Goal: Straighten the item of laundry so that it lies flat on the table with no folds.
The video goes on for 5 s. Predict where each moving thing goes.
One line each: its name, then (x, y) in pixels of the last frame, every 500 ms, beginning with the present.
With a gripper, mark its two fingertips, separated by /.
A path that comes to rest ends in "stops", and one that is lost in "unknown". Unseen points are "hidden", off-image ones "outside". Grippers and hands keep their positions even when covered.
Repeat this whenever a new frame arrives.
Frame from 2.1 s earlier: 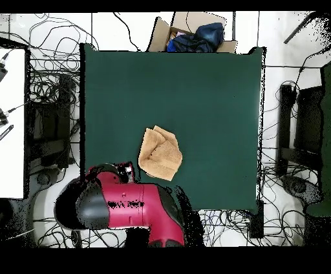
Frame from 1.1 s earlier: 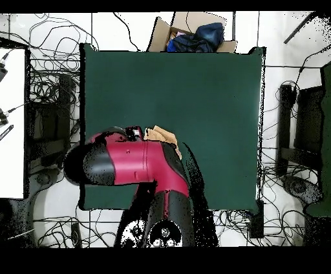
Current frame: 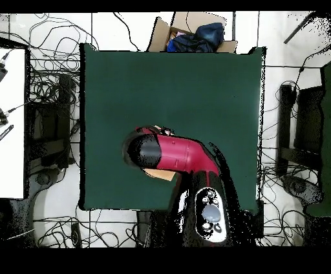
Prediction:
gripper: (152, 131)/(162, 131) (150, 131)/(160, 131) (141, 125)/(151, 125) (137, 126)/(147, 126) (128, 134)/(138, 133) (129, 140)/(139, 139) (138, 137)/(148, 136) (134, 136)/(144, 135) (126, 135)/(135, 135) (128, 132)/(137, 132) (138, 123)/(147, 123)

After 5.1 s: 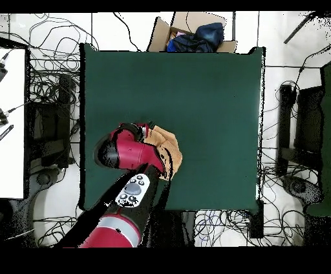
gripper: (140, 121)/(149, 121) (148, 121)/(157, 122) (156, 122)/(164, 123) (150, 123)/(159, 124) (142, 123)/(151, 124) (136, 125)/(145, 126) (131, 126)/(140, 127) (132, 130)/(141, 131) (138, 135)/(147, 136) (142, 138)/(150, 138) (144, 136)/(152, 137)

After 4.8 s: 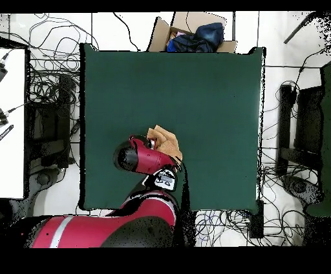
tan towel: (161, 153) (161, 153) (161, 153) (161, 153) (162, 152) (163, 151) (164, 149) (164, 148) (163, 146) (160, 143) (157, 141)
gripper: (144, 137)/(152, 138) (144, 136)/(152, 137) (143, 139)/(151, 139) (143, 141)/(151, 141) (144, 141)/(153, 140) (152, 139)/(160, 139) (153, 132)/(161, 133) (152, 132)/(161, 133) (149, 128)/(158, 128) (144, 124)/(152, 125) (136, 121)/(144, 122)

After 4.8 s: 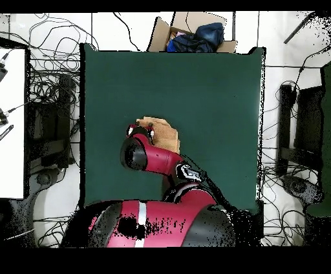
gripper: (138, 122)/(147, 123) (133, 121)/(142, 122) (125, 118)/(134, 119) (121, 122)/(130, 122) (122, 136)/(130, 136) (126, 136)/(135, 136) (133, 133)/(141, 133) (134, 132)/(143, 132) (135, 131)/(143, 131) (135, 131)/(143, 131) (141, 130)/(141, 130)

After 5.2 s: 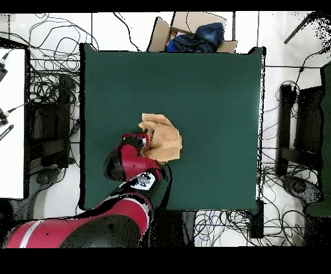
tan towel: (160, 138) (164, 136) (169, 133) (165, 125) (155, 109) (143, 98) (133, 88) (132, 86) (144, 94) (176, 105) (184, 123)
gripper: (143, 129)/(143, 129) (148, 126)/(148, 126) (156, 121)/(156, 121) (154, 111)/(154, 111) (142, 94)/(142, 94) (122, 83)/(122, 83) (118, 72)/(118, 72) (117, 71)/(117, 71) (160, 71)/(160, 71) (197, 89)/(197, 89) (205, 108)/(205, 108)

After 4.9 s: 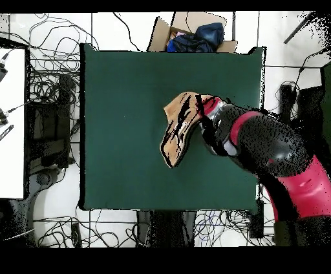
tan towel: (183, 122) (187, 126) (189, 116) (173, 109) (142, 101) (149, 94) (154, 90) (158, 89) stops
gripper: (204, 106)/(204, 106) (203, 113)/(203, 113) (198, 98)/(198, 98) (163, 94)/(163, 94) (125, 88)/(125, 88) (134, 79)/(134, 79) (173, 73)/(173, 73) (185, 84)/(185, 84) (181, 92)/(181, 92) (179, 89)/(179, 89) (184, 80)/(184, 80)

